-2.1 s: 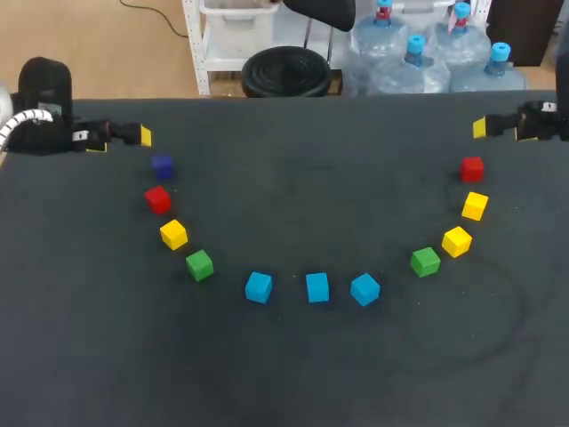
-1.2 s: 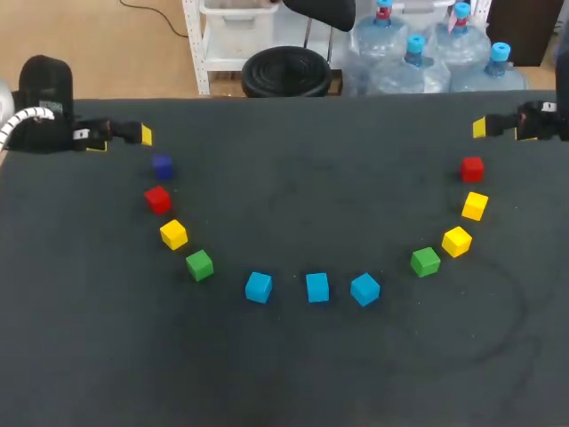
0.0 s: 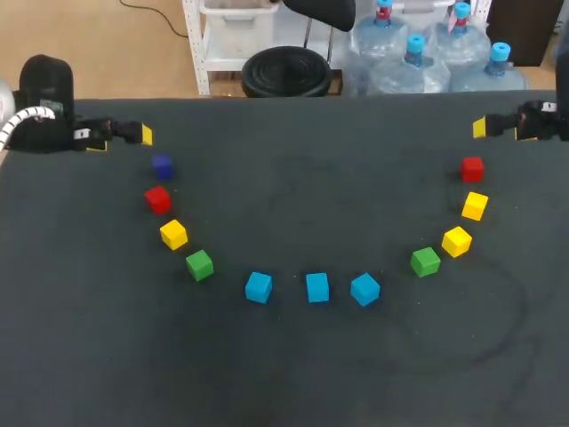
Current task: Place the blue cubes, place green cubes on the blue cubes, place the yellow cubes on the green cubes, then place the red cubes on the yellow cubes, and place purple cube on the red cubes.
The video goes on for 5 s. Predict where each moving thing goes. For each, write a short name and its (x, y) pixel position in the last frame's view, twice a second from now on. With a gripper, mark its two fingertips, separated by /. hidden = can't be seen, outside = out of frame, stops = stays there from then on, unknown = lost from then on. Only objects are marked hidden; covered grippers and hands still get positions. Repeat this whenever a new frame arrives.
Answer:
robot's right gripper: (478, 133)/(517, 136) (478, 133)/(517, 136) (478, 133)/(517, 136) (485, 134)/(510, 136) (483, 134)/(512, 136) (477, 134)/(516, 137) (453, 155)/(487, 138) (423, 205)/(442, 166) (400, 225)/(405, 181) (382, 254)/(388, 211) (373, 259)/(391, 220)

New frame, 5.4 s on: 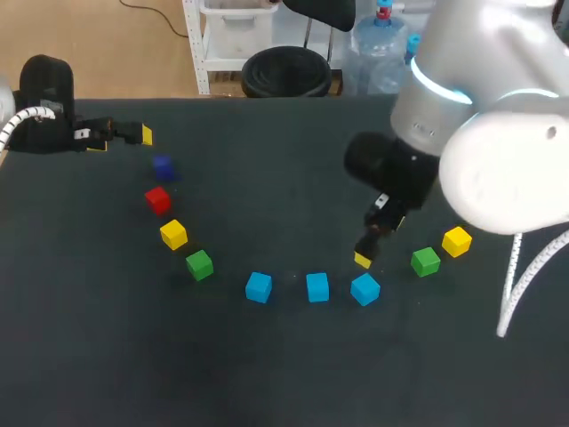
light blue cube: (365, 289) (365, 289) (365, 289) (365, 289) (365, 289) (365, 289) (365, 289) (365, 289) (363, 290) (350, 275) (344, 255)
robot's right gripper: (365, 262)/(391, 229) (355, 278)/(383, 244) (353, 274)/(383, 243) (358, 269)/(388, 239) (349, 282)/(378, 251) (344, 291)/(375, 259) (351, 301)/(385, 271) (356, 298)/(381, 276) (360, 292)/(370, 281) (349, 279)/(356, 265) (344, 260)/(348, 245)

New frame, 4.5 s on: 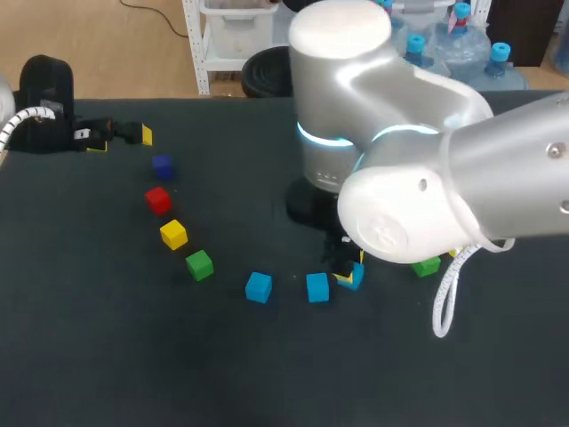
light blue cube: (350, 275) (344, 255) (333, 238) (323, 226) (315, 225) (310, 224) (307, 223) (306, 221) (306, 221) hidden hidden
robot's right gripper: (349, 279)/(356, 265) (344, 260)/(348, 245) (333, 242)/(334, 228) (320, 228)/(319, 215) (315, 231)/(315, 219) (309, 226)/(307, 214) (307, 226)/(305, 214) (307, 232)/(306, 209) (305, 227)/(303, 193) (307, 251)/(304, 214) (310, 278)/(305, 237)

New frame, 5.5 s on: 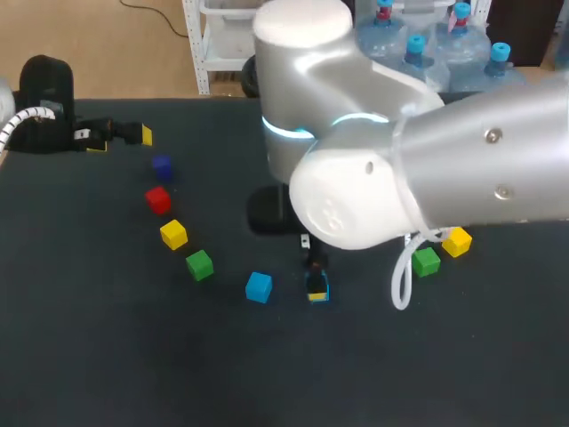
light blue cube: (317, 287) (317, 287) (318, 278) (335, 269) (343, 256) (338, 242) (334, 232) (331, 224) stops
robot's right gripper: (318, 297)/(313, 254) (321, 300)/(317, 263) (321, 285)/(320, 271) (338, 275)/(338, 260) (347, 263)/(346, 248) (342, 249)/(341, 235) (337, 236)/(336, 222) (333, 230)/(332, 217) stops

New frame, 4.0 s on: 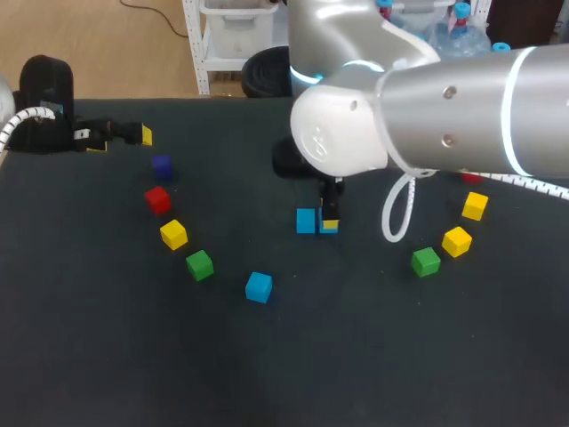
robot's right gripper: (331, 226)/(330, 214) (331, 226)/(330, 214) (331, 228)/(330, 217) (331, 227)/(331, 215) (330, 226)/(329, 214) (330, 227)/(329, 214) (331, 234)/(331, 200) (333, 212)/(336, 177) (326, 235)/(334, 194) (340, 234)/(352, 189) (358, 238)/(376, 190)

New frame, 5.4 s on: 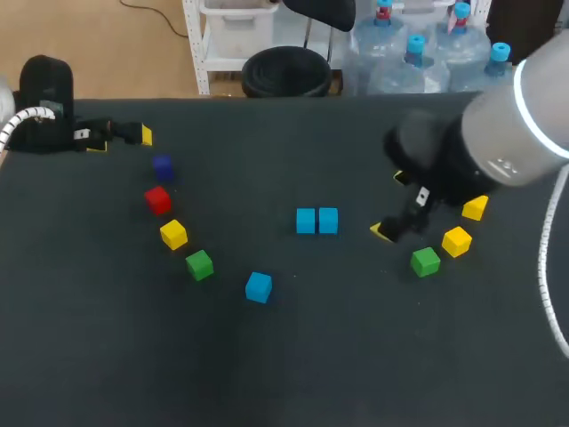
robot's right gripper: (379, 230)/(401, 182) (375, 228)/(400, 179) (373, 227)/(398, 178) (373, 227)/(398, 178) (372, 227)/(398, 178) (372, 228)/(399, 178) (371, 228)/(400, 178) (371, 229)/(400, 178) (371, 222)/(403, 172) (383, 203)/(422, 157) (396, 184)/(439, 143)

